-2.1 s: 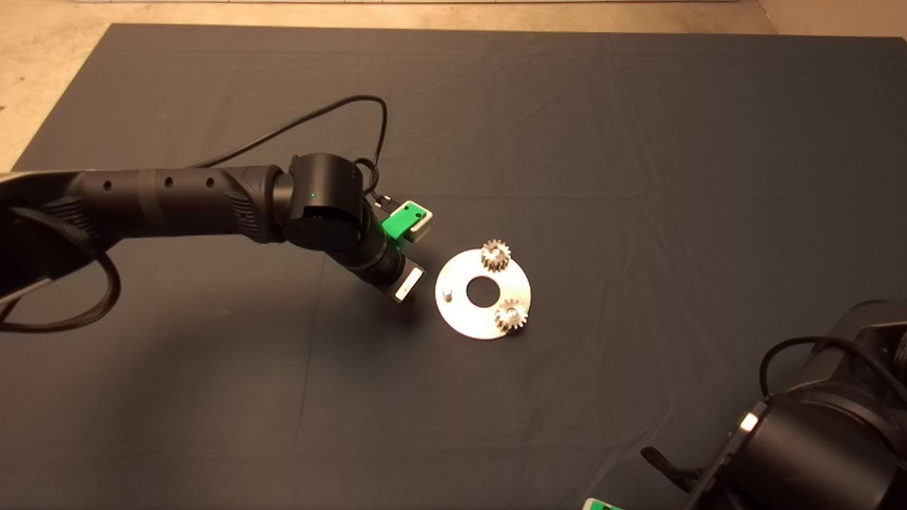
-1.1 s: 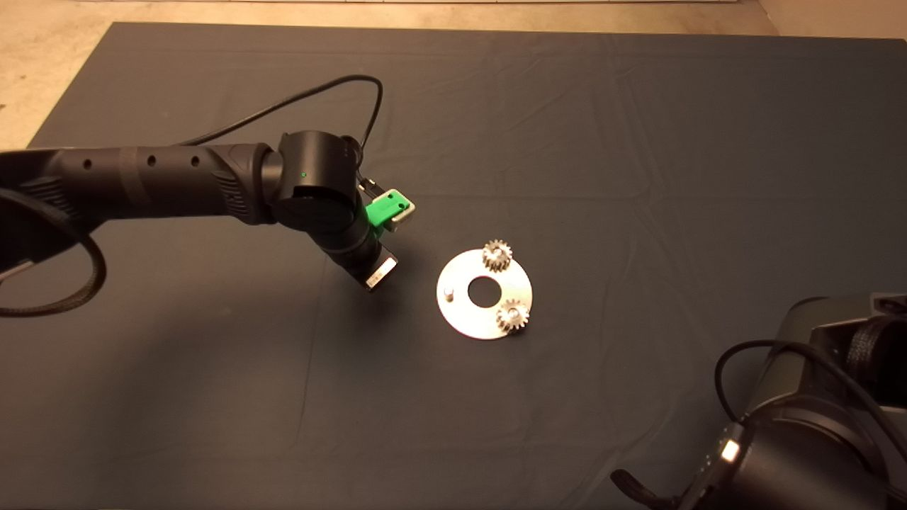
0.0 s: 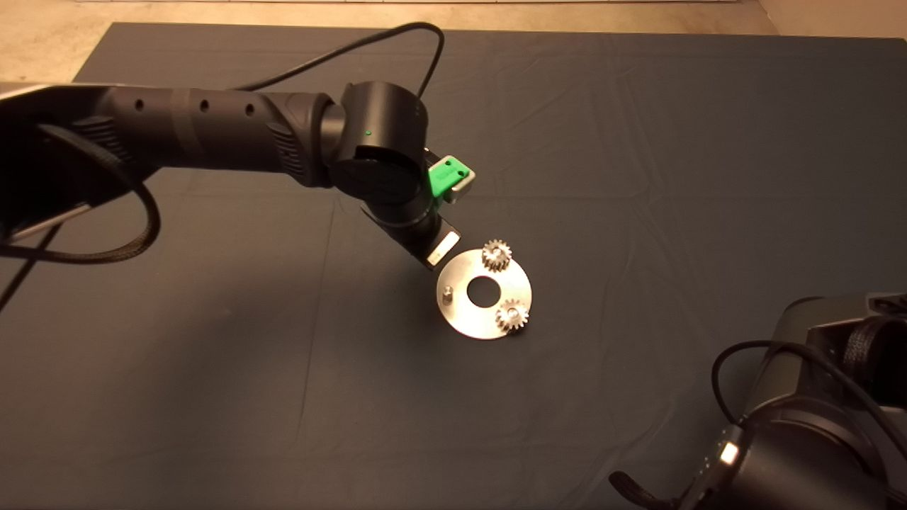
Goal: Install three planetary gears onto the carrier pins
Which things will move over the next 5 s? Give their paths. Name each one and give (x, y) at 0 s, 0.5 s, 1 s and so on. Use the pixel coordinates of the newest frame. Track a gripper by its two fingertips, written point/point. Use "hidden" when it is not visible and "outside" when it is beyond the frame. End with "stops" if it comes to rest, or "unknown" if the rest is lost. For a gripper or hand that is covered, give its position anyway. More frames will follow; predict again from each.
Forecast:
robot's left gripper: (414, 240)/(428, 251) (440, 248)/(454, 259) (451, 267)/(465, 278) (457, 281)/(472, 293) (461, 276)/(476, 287) (461, 281)/(476, 292) (454, 279)/(468, 289) (449, 277)/(463, 287) (451, 291)/(465, 301) (449, 280)/(463, 290) (439, 280)/(453, 290)

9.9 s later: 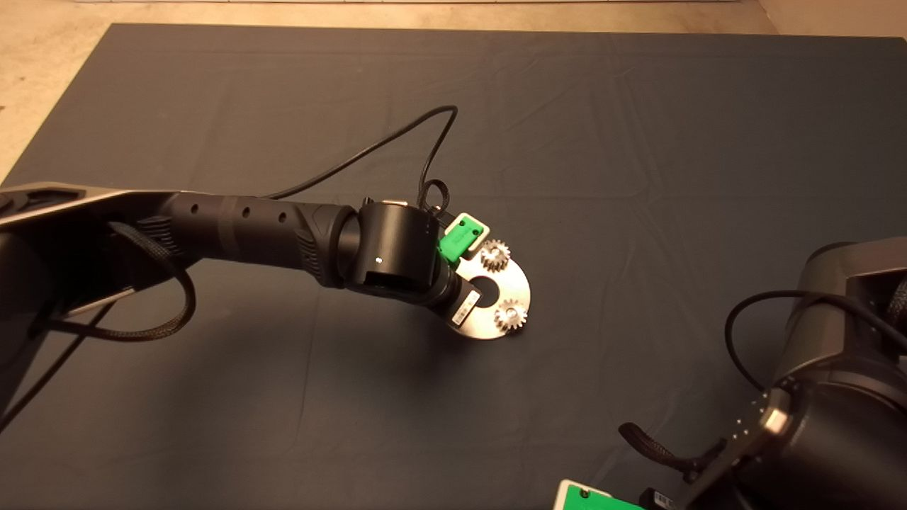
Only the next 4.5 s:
robot's left gripper: (440, 289)/(453, 298) (436, 287)/(455, 300) (429, 284)/(456, 302) (422, 288)/(454, 310) (411, 331)/(443, 358) (327, 430)/(366, 463) outside outside outside outside
robot's right gripper: outside outside outside outside outside/(625, 492) (609, 497)/(626, 452) outside outside outside outside

